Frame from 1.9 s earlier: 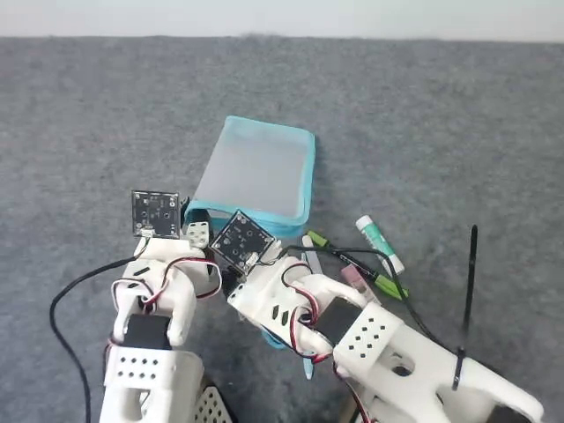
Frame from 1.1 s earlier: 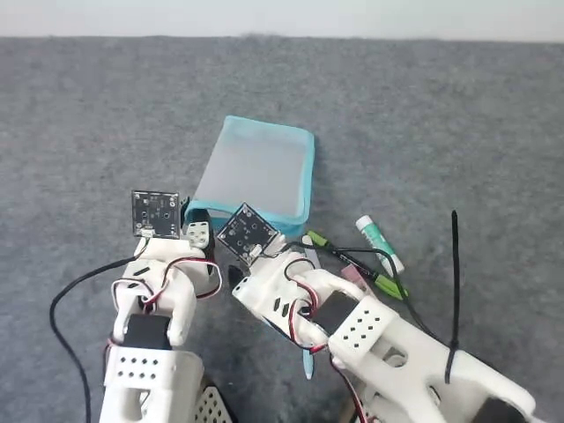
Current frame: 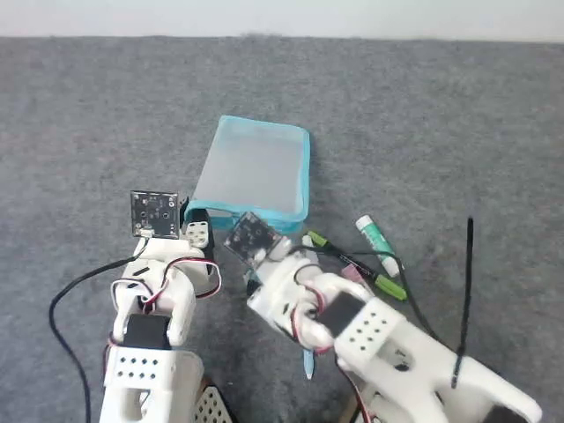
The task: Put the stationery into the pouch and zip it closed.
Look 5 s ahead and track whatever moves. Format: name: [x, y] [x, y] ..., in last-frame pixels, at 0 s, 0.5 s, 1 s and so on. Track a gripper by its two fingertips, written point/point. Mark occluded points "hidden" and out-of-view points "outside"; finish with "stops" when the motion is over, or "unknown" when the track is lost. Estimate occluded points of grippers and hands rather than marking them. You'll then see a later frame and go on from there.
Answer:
blue mesh zipper pouch: [253, 174] [253, 174] [243, 171] [231, 168] [234, 167] [235, 167] [243, 170] [244, 171] [245, 171] [253, 171] [258, 171]
green and white glue stick: [380, 245] [380, 245] [380, 245] [380, 245] hidden hidden [380, 245] [380, 245] [380, 245] [377, 255] [353, 265]
left gripper: [187, 199]/[198, 209] [187, 199]/[198, 209] [182, 199]/[194, 208] [176, 198]/[188, 206] [176, 198]/[189, 206] [180, 197]/[192, 205] [184, 193]/[195, 204] [185, 193]/[196, 204] [186, 193]/[196, 204] [195, 193]/[205, 204] [200, 193]/[211, 204]
right gripper: [248, 280]/[256, 270] [234, 264]/[246, 254] [243, 249]/[253, 241] [255, 234]/[263, 228] [312, 213]/[321, 208] [327, 214]/[342, 206] [364, 245]/[387, 232] [374, 255]/[397, 242] [376, 255]/[391, 245] [374, 265]/[387, 256] [353, 276]/[365, 265]

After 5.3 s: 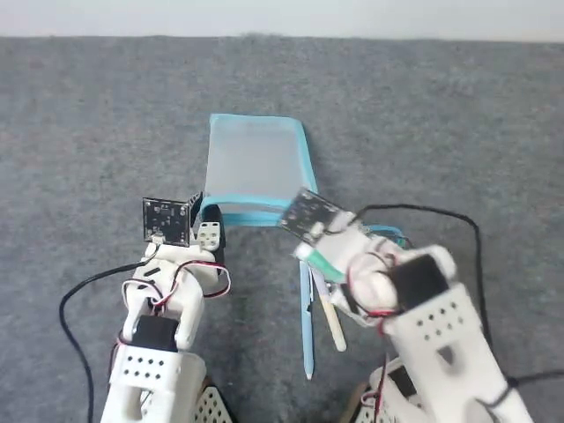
green and white glue stick: [329, 270] [286, 229] [285, 214] [283, 200] [277, 175] [271, 153] [269, 144] stops
left gripper: [201, 193]/[211, 204] [201, 193]/[211, 204] [209, 195]/[220, 206] [217, 197]/[229, 207] [220, 198]/[232, 208] [212, 198]/[223, 209] [190, 196]/[202, 209] stops
right gripper: [332, 281]/[341, 268] [287, 240]/[298, 229] [285, 224]/[296, 213] [282, 207]/[293, 198] [274, 191]/[293, 178] [290, 208]/[314, 193] [345, 276]/[368, 262] [357, 279]/[376, 266] [370, 281]/[385, 270] [379, 283]/[388, 275] [377, 285]/[385, 278]

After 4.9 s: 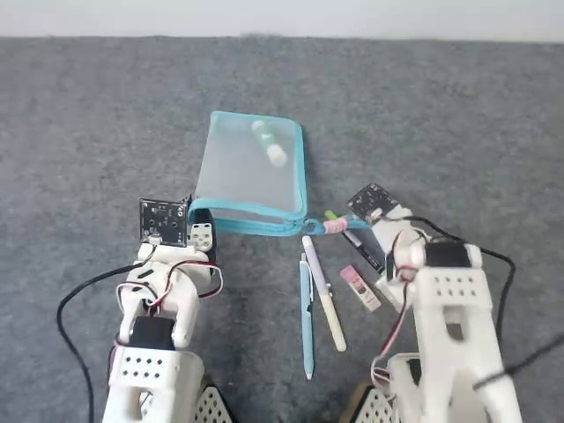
blue mesh zipper pouch: [252, 174] [252, 174] [252, 173] [252, 173] [252, 173] [249, 172] [247, 170] [244, 169] [242, 167] stops
green and white glue stick: [269, 144] [269, 144] [269, 143] [269, 143] [269, 143] [265, 142] [261, 140] [256, 138] [251, 135] [246, 133] [247, 133]
green and black marker: [364, 252] [326, 269] [295, 241] [288, 250] [279, 251] [266, 214] [253, 177] [242, 148] [242, 148] [242, 148] [246, 150]
right gripper: [382, 282]/[390, 276] [357, 297]/[363, 289] [323, 262]/[328, 253] [320, 276]/[325, 267] [314, 282]/[321, 272] [300, 254]/[311, 243] [286, 227]/[301, 213] [274, 207]/[291, 189] [273, 220]/[286, 192] [273, 234]/[280, 196] [278, 242]/[283, 194]

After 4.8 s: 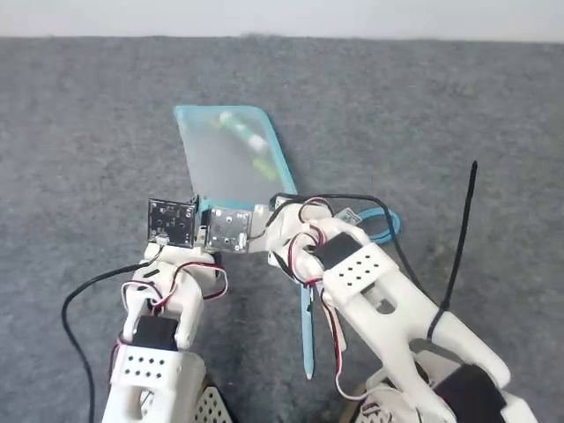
blue mesh zipper pouch: [238, 164] [243, 168] [247, 173] [266, 184] [276, 191] [277, 193] [262, 189] [241, 183] [234, 182] [237, 182] [253, 182]
green and white glue stick: [243, 131] [251, 136] [260, 144] [290, 160] [304, 168] [305, 167] [288, 162] [264, 156] [257, 154] [260, 154] [271, 153]
green and black marker: [241, 148] [251, 153] [259, 158] [284, 173] [298, 181] [299, 181] [284, 176] [261, 170] [255, 168] [257, 168] [269, 167]
pink rectangular eraser: hidden hidden hidden hidden hidden hidden hidden [360, 287] hidden [354, 286] [322, 280]
left gripper: [198, 196]/[210, 209] [198, 198]/[209, 211] [197, 197]/[208, 210] [202, 197]/[221, 204] [212, 200]/[230, 210] [215, 200]/[226, 211] [198, 194]/[209, 204] [176, 188]/[188, 199] [171, 188]/[183, 198] [175, 188]/[187, 199] [193, 191]/[205, 203]
right gripper: [272, 241]/[277, 197] [281, 240]/[288, 190] [278, 230]/[287, 188] [289, 250]/[294, 205] [292, 263]/[295, 217] [304, 266]/[319, 228] [328, 278]/[351, 252] [348, 294]/[372, 274] [351, 298]/[371, 283] [350, 294]/[362, 284] [322, 290]/[332, 278]

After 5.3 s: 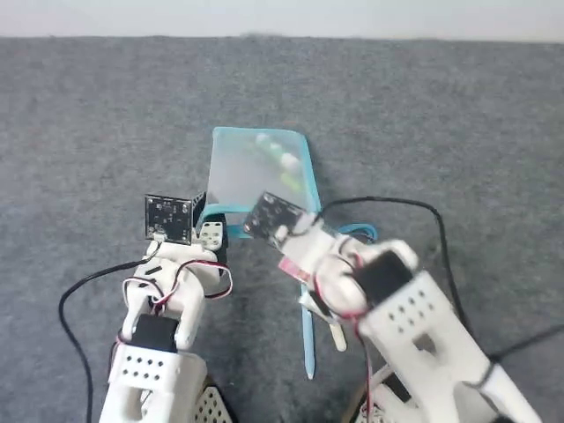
blue mesh zipper pouch: [262, 182] [257, 181] [248, 167] [247, 161] [254, 166] [267, 170] stops
green and white glue stick: [279, 152] hidden [248, 135] [246, 130] [256, 133] [271, 136] stops
green and black marker: [277, 166] hidden [249, 148] [248, 144] [256, 147] [270, 151] stops
pink rectangular eraser: [303, 276] [284, 230] [293, 207] hidden hidden [410, 211] [411, 228] [411, 228] [411, 228] [407, 221] [310, 240]
left gripper: [204, 193]/[216, 205] [204, 194]/[217, 206] [210, 198]/[223, 209] [218, 199]/[231, 208] [217, 199]/[229, 208] stops
right gripper: [305, 287]/[314, 275] [281, 240]/[292, 229] [284, 210]/[296, 201] [278, 204]/[290, 195] [316, 202]/[330, 195] [401, 209]/[416, 204] [402, 228]/[418, 222] [406, 239]/[421, 232] [406, 237]/[421, 230] [403, 234]/[417, 227] [314, 254]/[324, 242]

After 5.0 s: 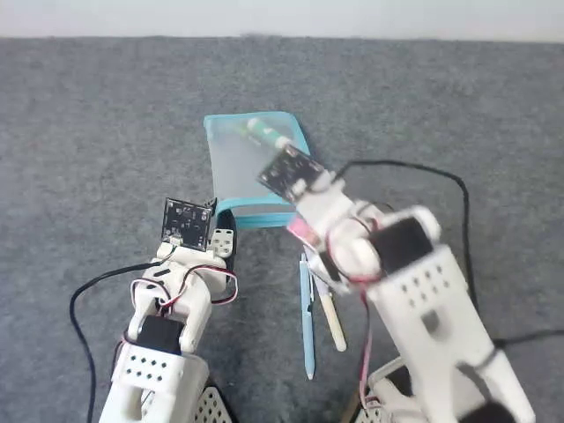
blue mesh zipper pouch: [266, 170] [265, 170] [254, 167] [248, 162] [255, 166] stops
green and white glue stick: [271, 136] hidden hidden [246, 129] [256, 132] stops
pink rectangular eraser: [310, 240] [288, 223] hidden hidden [230, 137] stops
pastel lilac and cream pen: [324, 293] [324, 293] [324, 293] [324, 293] [324, 293] [324, 293] [330, 290] [370, 271] [434, 226] hidden hidden
right gripper: [314, 254]/[324, 242] [288, 233]/[300, 222] [269, 201]/[281, 191] [259, 186]/[279, 173] [304, 256]/[327, 241] [313, 300]/[338, 281] [327, 300]/[339, 293] [364, 271]/[375, 264] [429, 228]/[441, 224] [380, 242]/[392, 237] [341, 254]/[352, 248]

